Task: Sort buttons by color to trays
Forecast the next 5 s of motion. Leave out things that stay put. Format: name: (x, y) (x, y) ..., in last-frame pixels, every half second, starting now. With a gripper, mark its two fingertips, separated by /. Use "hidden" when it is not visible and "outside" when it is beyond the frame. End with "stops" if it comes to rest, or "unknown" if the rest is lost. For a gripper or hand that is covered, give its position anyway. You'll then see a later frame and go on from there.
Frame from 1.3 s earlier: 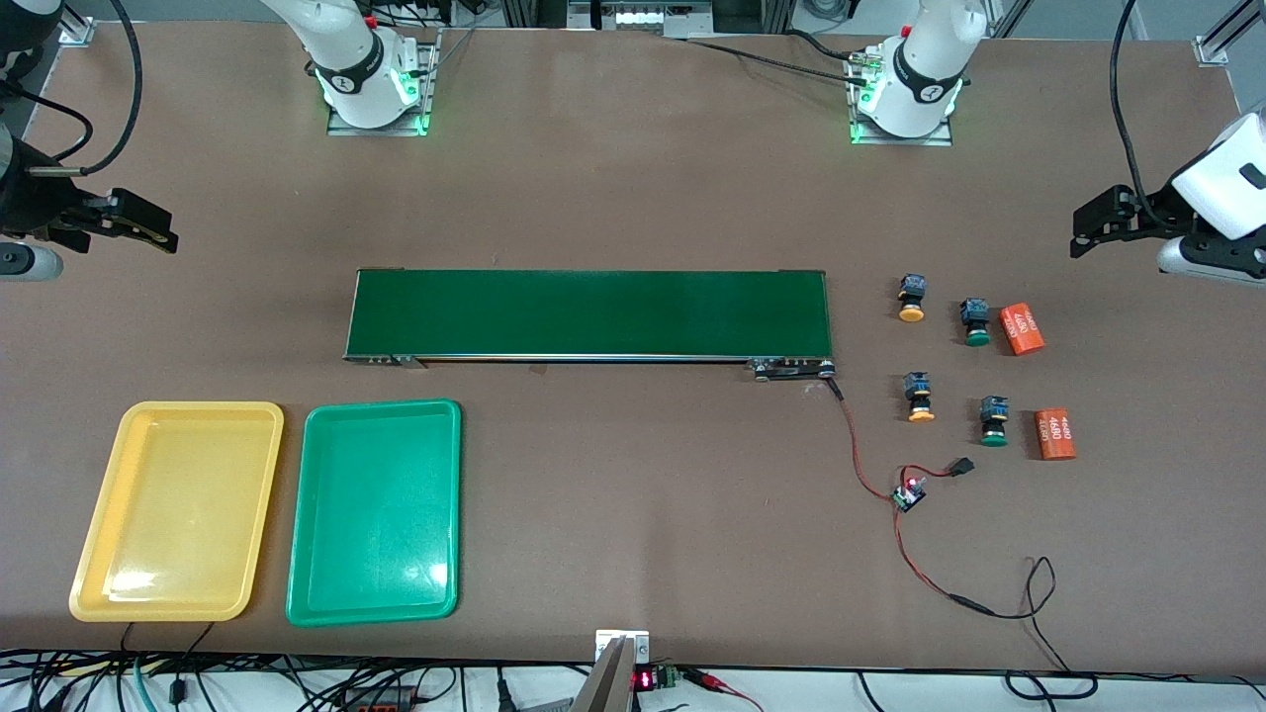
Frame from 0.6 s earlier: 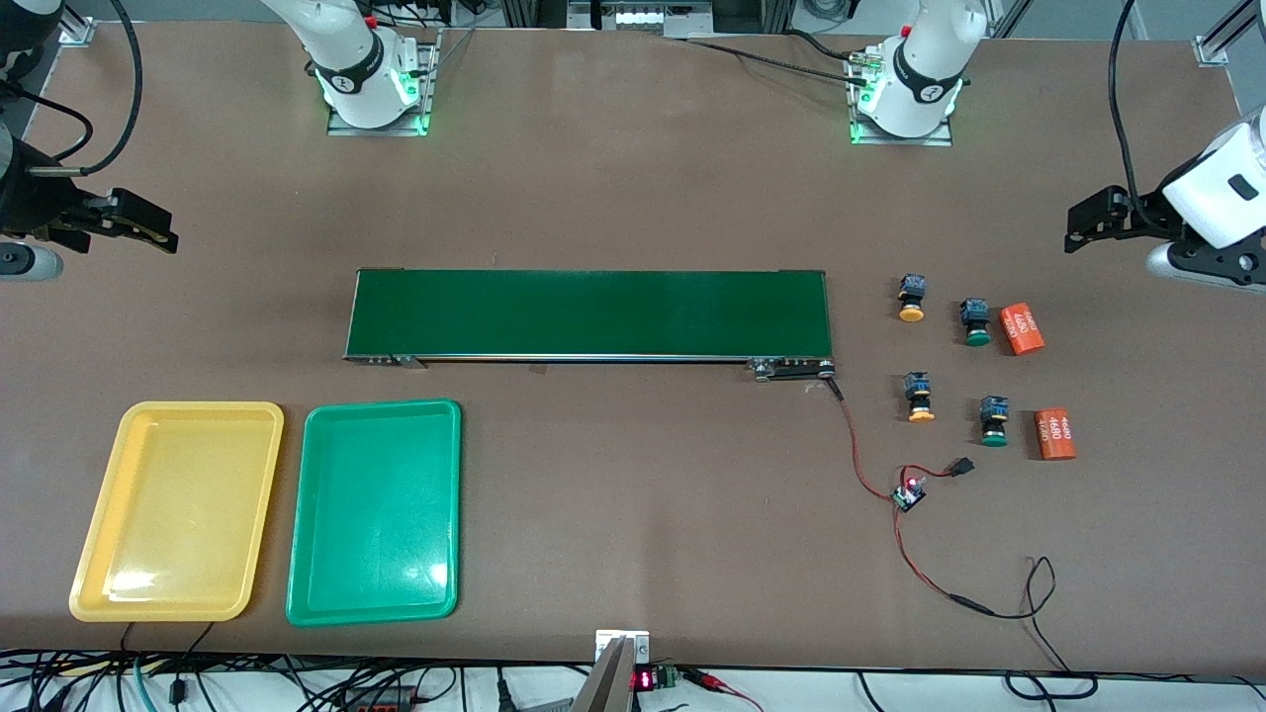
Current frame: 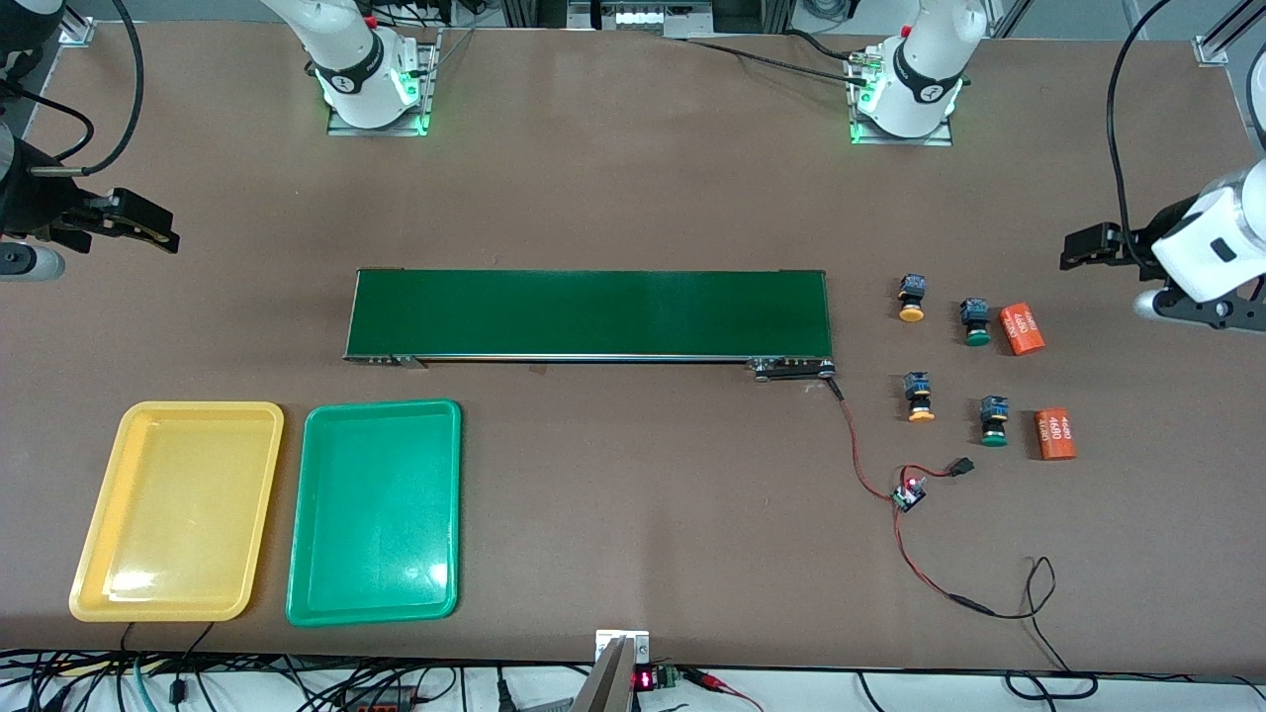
orange cylinder: (1054, 433) (1054, 433) (1054, 433) (1054, 433) (1054, 433) (1057, 430) (1032, 392) (959, 330) hidden (782, 308) (774, 306)
robot's left gripper: (1064, 261)/(1137, 271) (1071, 353)/(1137, 357) (1051, 419)/(1113, 423) (1039, 427)/(1096, 430) (1029, 431)/(1079, 433) (1036, 437)/(1065, 439) (1027, 387)/(1058, 395) (908, 309)/(934, 327) (820, 287)/(829, 318) (778, 292)/(781, 321) (772, 293)/(773, 320)

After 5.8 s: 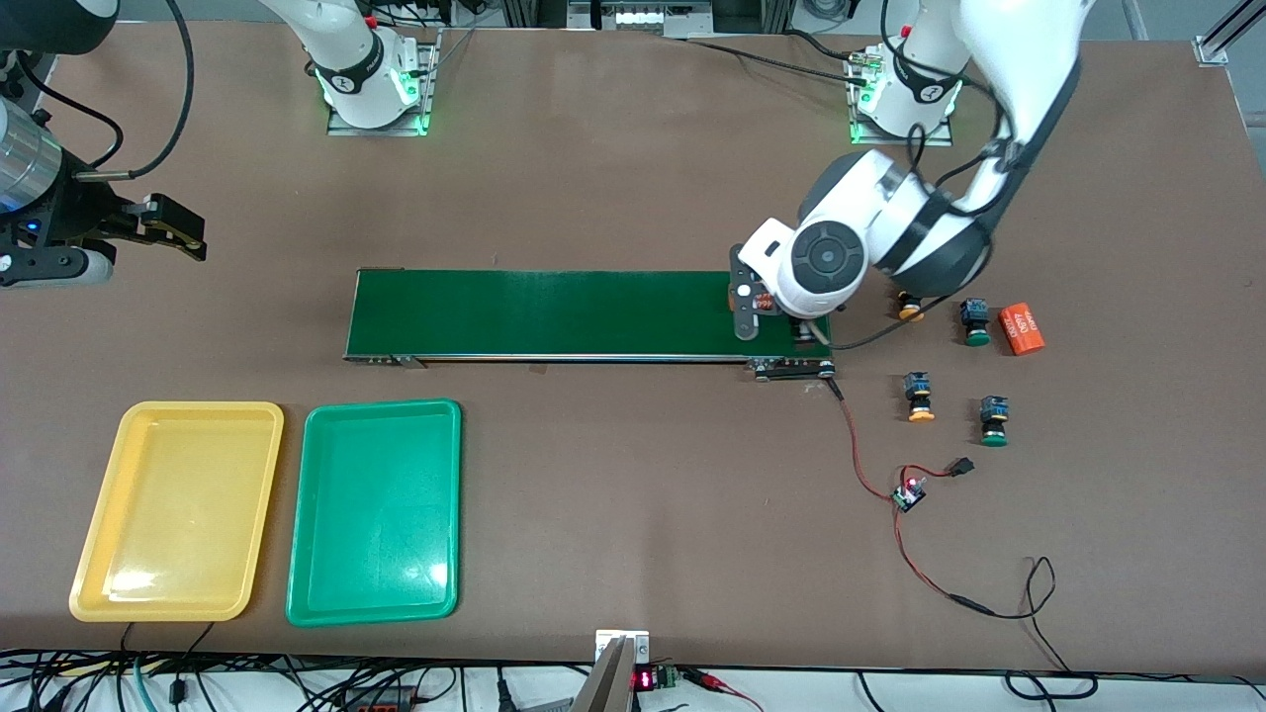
orange cylinder: (756, 303) (744, 303) (733, 307) (720, 307) (707, 306) (695, 306) (682, 305) (669, 305) (655, 305) (642, 305) (631, 305)
robot's left gripper: (790, 272)/(795, 328) (876, 285)/(918, 337) (1008, 326)/(1067, 364) (1027, 374)/(1100, 384) (1000, 415)/(1062, 421) (976, 407)/(1033, 415) (970, 413)/(1022, 423) (980, 422)/(1001, 426) (973, 401)/(993, 406) (856, 343)/(877, 346) (780, 317)/(800, 319)
robot's right gripper: (116, 258)/(199, 254) (117, 258)/(200, 254) (117, 258)/(200, 254) (116, 258)/(200, 254) (116, 258)/(200, 254) (116, 258)/(200, 254) (117, 258)/(200, 254) (117, 258)/(200, 254) (136, 271)/(216, 267) (158, 276)/(234, 272) (194, 268)/(263, 263)

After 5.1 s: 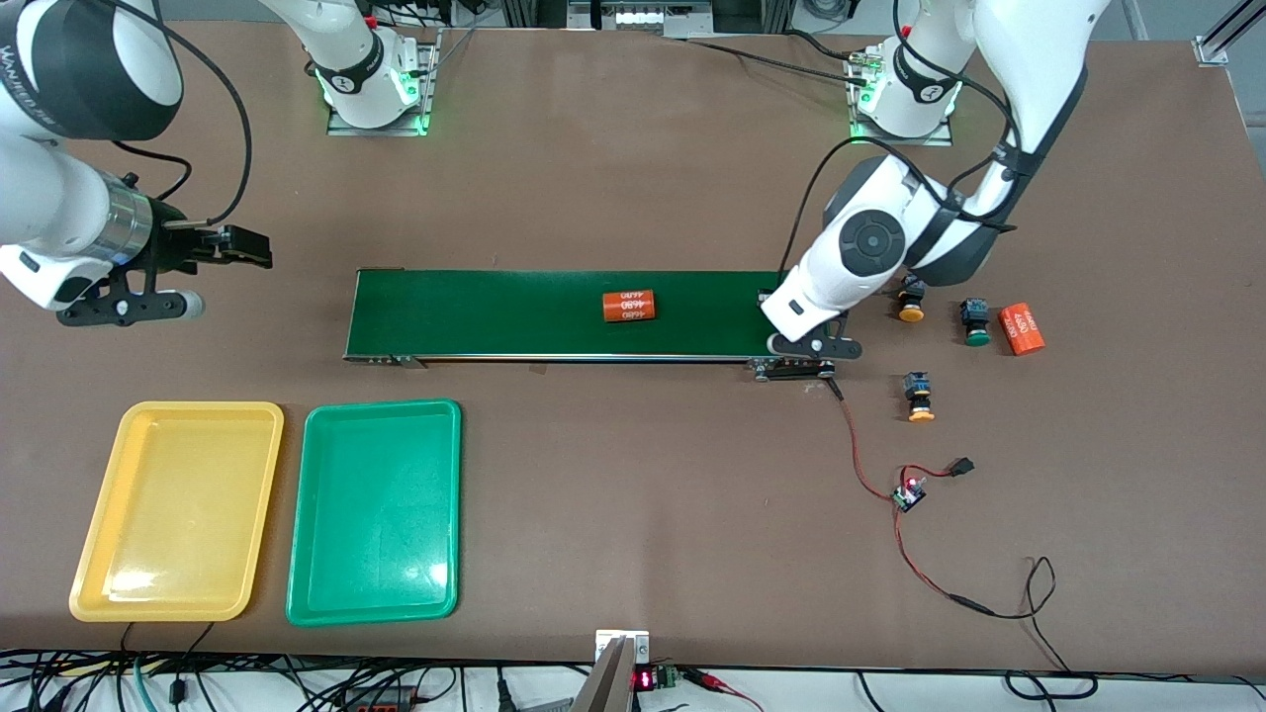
orange cylinder: (629, 305) (616, 305) (604, 305) (592, 305) (580, 305) (567, 305) (553, 305) (540, 305) (527, 305) (514, 305) (501, 305)
green push button: hidden hidden (765, 311) (752, 311) (740, 311) (727, 311) (712, 311) (699, 311) (686, 311) (674, 311) (661, 311)
green push button: (975, 320) (975, 320) (975, 320) hidden (975, 320) (975, 320) (975, 320) (939, 319) (879, 318) (817, 316) (769, 311)
robot's left gripper: (776, 315)/(795, 316) (760, 309)/(779, 310) (770, 309)/(823, 311) (893, 315)/(953, 310) (957, 319)/(1014, 317) (946, 316)/(994, 318) (943, 311)/(985, 313) (955, 312)/(978, 312) (960, 319)/(985, 322) (810, 310)/(834, 314) (774, 305)/(797, 310)
robot's right gripper: (197, 266)/(266, 261) (249, 238)/(311, 235) (341, 226)/(402, 225) (387, 235)/(446, 236) (393, 239)/(452, 240) (406, 241)/(465, 240) (416, 249)/(472, 248) stops

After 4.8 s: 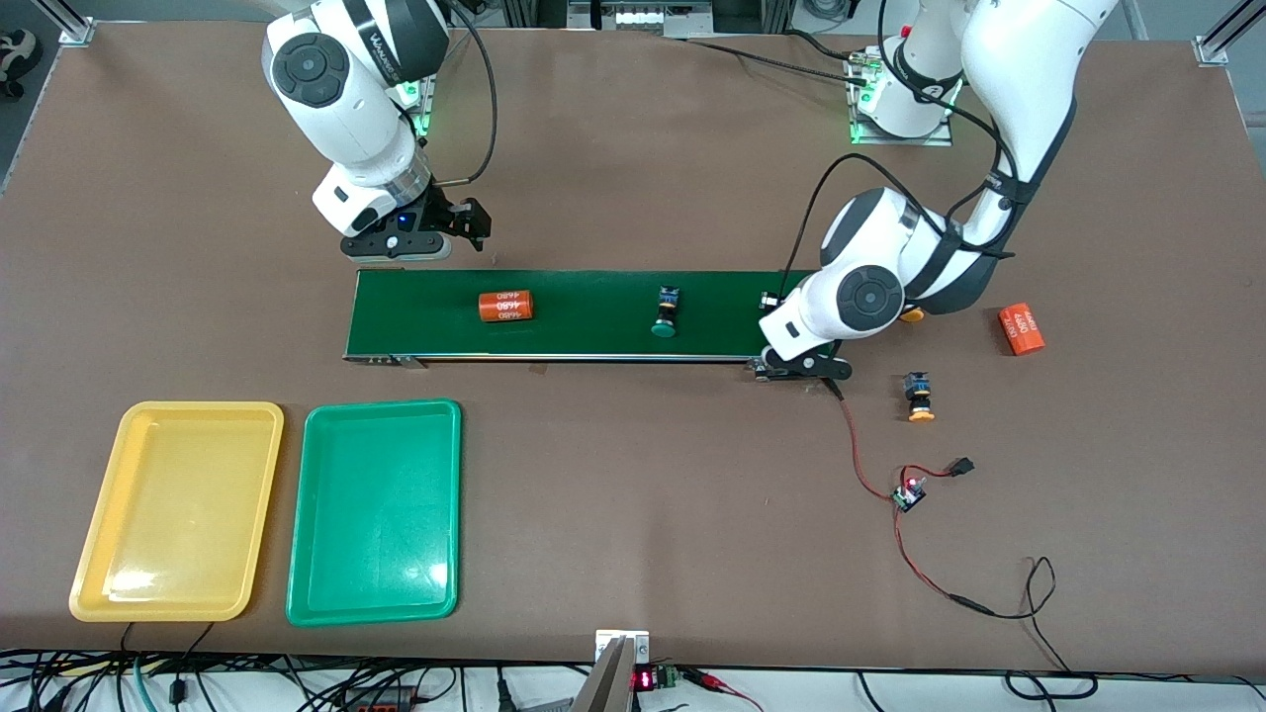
orange cylinder: (504, 305) (495, 305) (482, 305) (469, 305) (455, 305) (444, 305) (431, 305) (419, 305) (405, 305) (392, 305) (381, 305)
green push button: (665, 311) (653, 311) (642, 311) (629, 311) (616, 311) (604, 311) (592, 311) (587, 311) (586, 309) hidden hidden
green push button: (772, 312) (762, 307) (762, 307) (761, 309) (748, 309) (736, 309) (723, 309) (710, 309) (697, 309) (684, 309) (670, 309)
orange cylinder: (1021, 328) (1021, 328) (1021, 328) hidden (1021, 328) (1021, 328) (1021, 328) (1024, 327) (989, 320) (906, 302) (819, 315)
robot's left gripper: (778, 309)/(801, 313) (769, 294)/(791, 298) (763, 291)/(813, 295) (899, 332)/(959, 319) (1004, 340)/(1063, 329) (1001, 342)/(1055, 335) (995, 332)/(1036, 326) (1001, 333)/(1029, 329) (992, 319)/(1022, 325) (888, 300)/(912, 319) (810, 307)/(819, 334)
robot's right gripper: (417, 249)/(476, 247) (422, 257)/(481, 257) (462, 278)/(519, 280) (500, 275)/(555, 278) (531, 280)/(585, 286) (548, 298)/(601, 306) (549, 306)/(601, 314) (545, 313)/(596, 319) (559, 316)/(581, 318) (538, 335)/(556, 336) (414, 387)/(436, 386)

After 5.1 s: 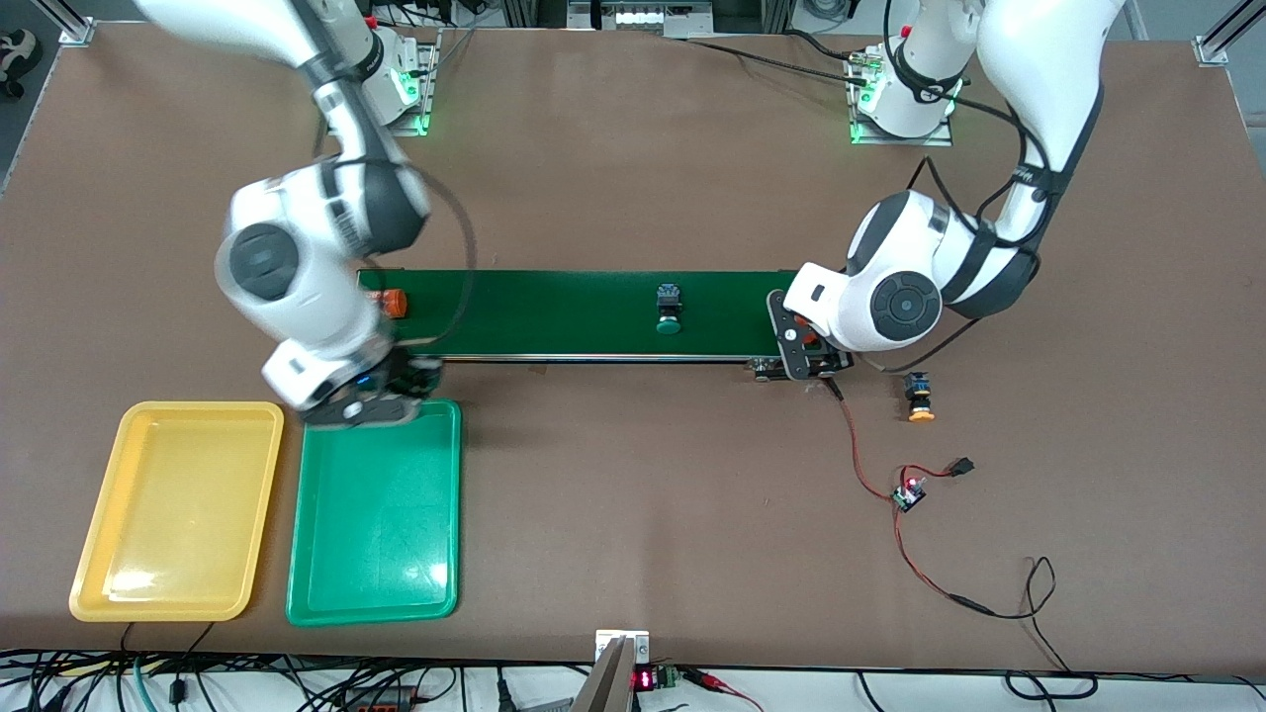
orange cylinder: (380, 305) (367, 305) hidden hidden hidden (295, 336) stops
green push button: (669, 309) (655, 309) (642, 309) (629, 309) (617, 309) (606, 309) (593, 309) (580, 309) (570, 308) (563, 306) (560, 305)
orange cylinder: (807, 318) (784, 316) (766, 304) (750, 295) (741, 301) (733, 311) (723, 314) (708, 314) (695, 311) (680, 307) (668, 307)
yellow push button: (918, 396) (918, 396) (918, 396) (918, 396) (918, 396) (918, 396) (918, 396) (918, 396) (919, 397) (912, 391) (870, 356)
robot's left gripper: (807, 312)/(815, 339) (792, 307)/(796, 339) (814, 308)/(831, 362) (888, 322)/(933, 369) (913, 359)/(979, 369) (936, 382)/(997, 384) (918, 392)/(972, 397) (900, 384)/(951, 389) (904, 381)/(936, 384) (912, 382)/(930, 384) (836, 324)/(856, 327)
robot's right gripper: (397, 398)/(418, 396) (351, 459)/(371, 455) (357, 465)/(376, 462) (340, 466)/(392, 456) (377, 423)/(431, 416) (461, 326)/(516, 327) (505, 297)/(561, 301) (522, 300)/(576, 306) (523, 310)/(576, 313) (520, 314)/(572, 317) (531, 321)/(555, 322)

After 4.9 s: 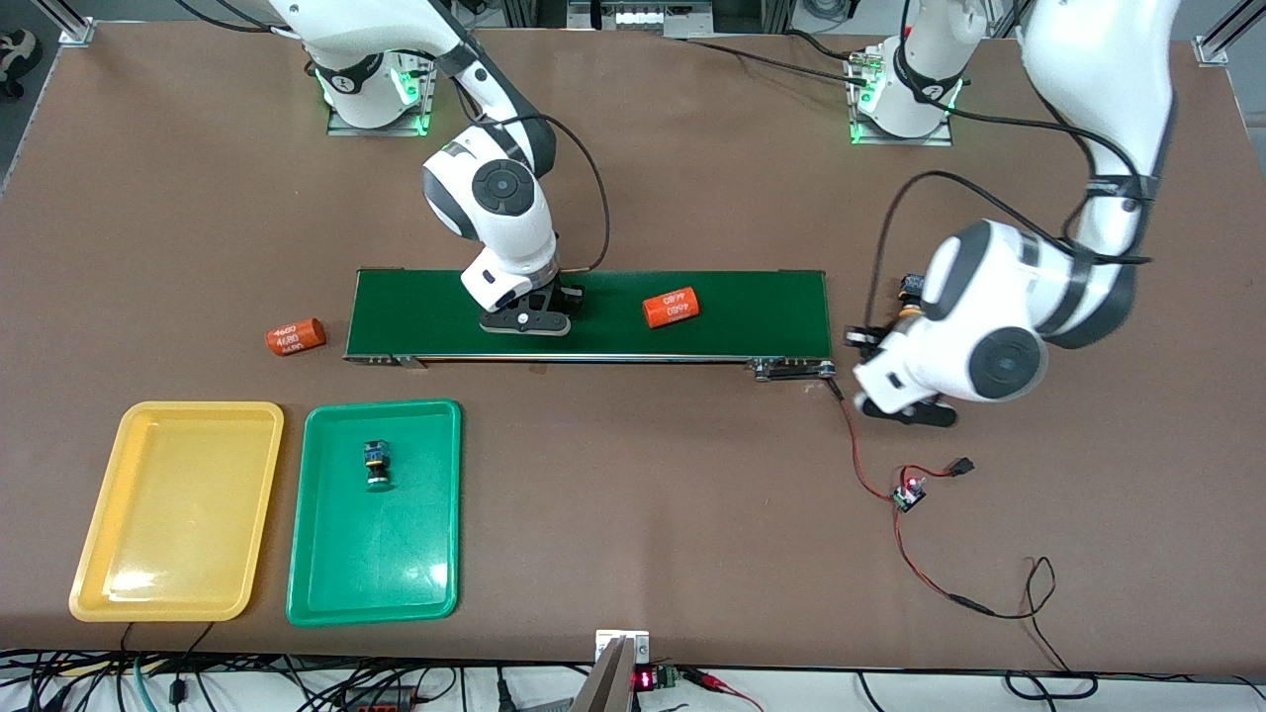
green push button: (560, 305) hidden hidden (415, 449) (419, 459) (424, 474) stops
orange cylinder: (671, 307) (657, 308) (646, 309) (633, 309) (620, 309) (608, 309) (595, 309) (582, 309) (568, 309) (556, 309) (544, 309)
yellow push button: (870, 356) hidden (734, 311) (732, 311) (723, 311) (711, 311) (698, 311) (685, 311) (671, 311) (658, 311) (647, 311)
robot's left gripper: (858, 335)/(878, 338) (750, 289)/(770, 288) (735, 296)/(757, 295) (751, 287)/(809, 281) (847, 300)/(907, 301) (916, 302)/(970, 312) (886, 287)/(938, 299) (896, 289)/(945, 300) (893, 294)/(925, 302) (900, 288)/(921, 294) (867, 307)/(891, 316)
robot's right gripper: (529, 319)/(560, 321) (495, 344)/(515, 345) (432, 393)/(453, 392) (398, 468)/(419, 465) (407, 472)/(427, 469) (397, 473)/(434, 467) (383, 466)/(439, 458) (371, 400)/(429, 392) (415, 327)/(471, 327) (441, 315)/(496, 316) (463, 312)/(517, 311)

